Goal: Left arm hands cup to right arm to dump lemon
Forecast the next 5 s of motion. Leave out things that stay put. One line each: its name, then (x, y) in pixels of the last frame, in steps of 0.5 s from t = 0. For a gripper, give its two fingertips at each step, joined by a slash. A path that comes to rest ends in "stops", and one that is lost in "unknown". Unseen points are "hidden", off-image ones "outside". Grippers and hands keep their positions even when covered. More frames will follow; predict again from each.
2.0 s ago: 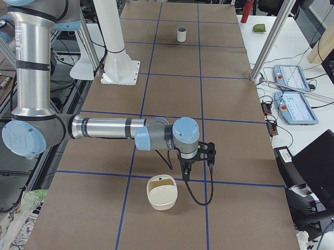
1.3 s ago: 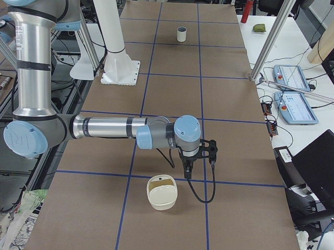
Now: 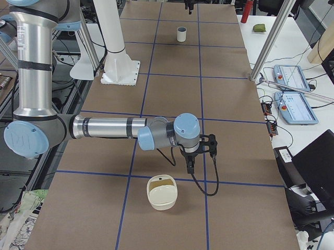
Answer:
white cup: (182, 34) (182, 34) (182, 34) (182, 34) (182, 34) (181, 34) (180, 34) (182, 33) (190, 34) (197, 34) (203, 35)
robot's left gripper: (186, 11)/(190, 16) (178, 18)/(184, 22) (177, 21)/(183, 26) (177, 25)/(183, 29) (176, 27)/(181, 31) (176, 29)/(180, 32) (177, 31)/(177, 31) (178, 28)/(179, 28) (185, 25)/(186, 25) (194, 28)/(195, 28) (201, 30)/(202, 30)
robot's right gripper: (191, 151)/(192, 169) (191, 151)/(192, 169) (191, 150)/(192, 169) (192, 150)/(192, 169) (192, 150)/(193, 168) (193, 149)/(193, 168) (193, 147)/(194, 166) (194, 143)/(196, 161) (206, 128)/(211, 145) (213, 108)/(221, 122) (215, 84)/(224, 95)

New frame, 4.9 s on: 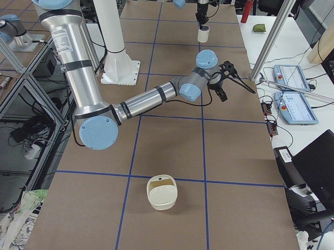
white cup: (203, 34) (204, 36) (206, 37) (209, 38) (209, 42) (208, 45) (206, 46) (203, 48) (201, 49) stops
robot's left gripper: (200, 30)/(201, 30) (204, 32)/(205, 32) (204, 33)/(204, 33) (209, 34)/(209, 34) (209, 38)/(209, 38) (206, 42)/(206, 42) (203, 43)/(204, 43) (202, 43)/(202, 43) (200, 44)/(200, 44) stops
robot's right gripper: (215, 89)/(223, 101) (211, 70)/(221, 79) (201, 54)/(211, 61) (192, 48)/(201, 54) (192, 46)/(202, 52) (194, 48)/(204, 53) stops

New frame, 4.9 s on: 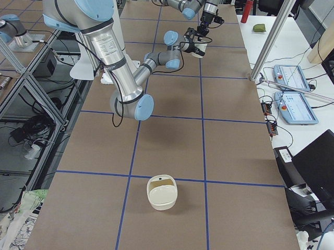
white cup: (199, 49) (199, 49) (199, 50) (200, 50) (202, 54) (212, 68) (203, 86) (195, 103) (183, 121) (167, 141) (153, 156)
robot's left gripper: (198, 45)/(198, 45) (197, 45)/(198, 45) (197, 45)/(198, 45) (196, 42)/(200, 45) (199, 39)/(204, 41) (206, 35)/(212, 37) stops
robot's right gripper: (195, 49)/(204, 54) (195, 49)/(204, 55) (195, 49)/(204, 55) (195, 51)/(203, 56) (199, 54)/(207, 59) (208, 68)/(216, 74) (207, 87)/(213, 96) (193, 105)/(197, 116) (178, 122)/(181, 137) (162, 137)/(165, 154) (151, 148)/(152, 165)

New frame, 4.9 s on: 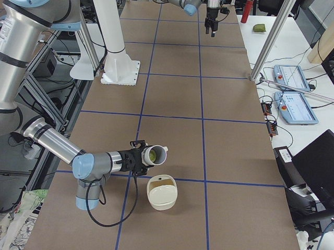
white cup: (154, 155) (150, 158) (151, 161) (153, 163) (158, 161) (162, 159) stops
robot's right gripper: (153, 147)/(154, 164) (148, 149)/(147, 166) (147, 152)/(145, 168) (153, 152)/(149, 166) (160, 150)/(154, 162) (165, 151)/(157, 159) (169, 151)/(160, 156) (169, 153)/(159, 154) (168, 155)/(159, 153) (168, 158)/(158, 153) (170, 160)/(160, 152)

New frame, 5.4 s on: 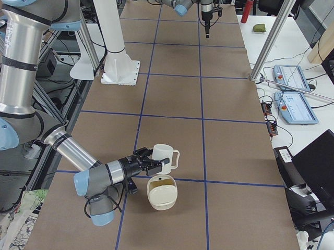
white cup: (162, 159) (162, 157) (162, 155) (162, 155) (161, 156) (160, 159) (173, 148) (188, 135) (209, 115) (218, 98) (222, 81)
robot's right gripper: (170, 159)/(160, 150) (169, 156)/(160, 149) (168, 151)/(160, 151) (165, 146)/(160, 153) (159, 144)/(158, 157) (158, 148)/(160, 166) (167, 146)/(171, 164) (185, 128)/(190, 146) (205, 109)/(212, 125) (217, 105)/(226, 115) (221, 85)/(229, 91)

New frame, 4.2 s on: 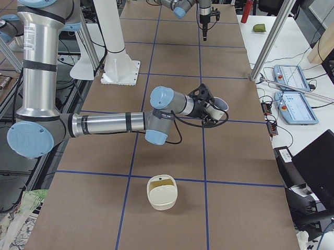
white cup: (216, 108) (220, 92) (222, 76) (213, 66) (203, 57) (200, 54) (199, 51) stops
robot's left gripper: (205, 36)/(205, 42) (205, 37)/(204, 42) (204, 37)/(204, 42) (204, 36)/(206, 39) (204, 34)/(208, 34) (203, 34)/(208, 33) (200, 37)/(204, 36) (197, 40)/(200, 40) (196, 43)/(199, 43) (196, 45)/(199, 45) (196, 47)/(198, 47)
robot's right gripper: (210, 107)/(217, 121) (220, 100)/(228, 108) (218, 77)/(226, 82) (207, 62)/(212, 66) (198, 56)/(203, 61) (195, 52)/(200, 56) stops

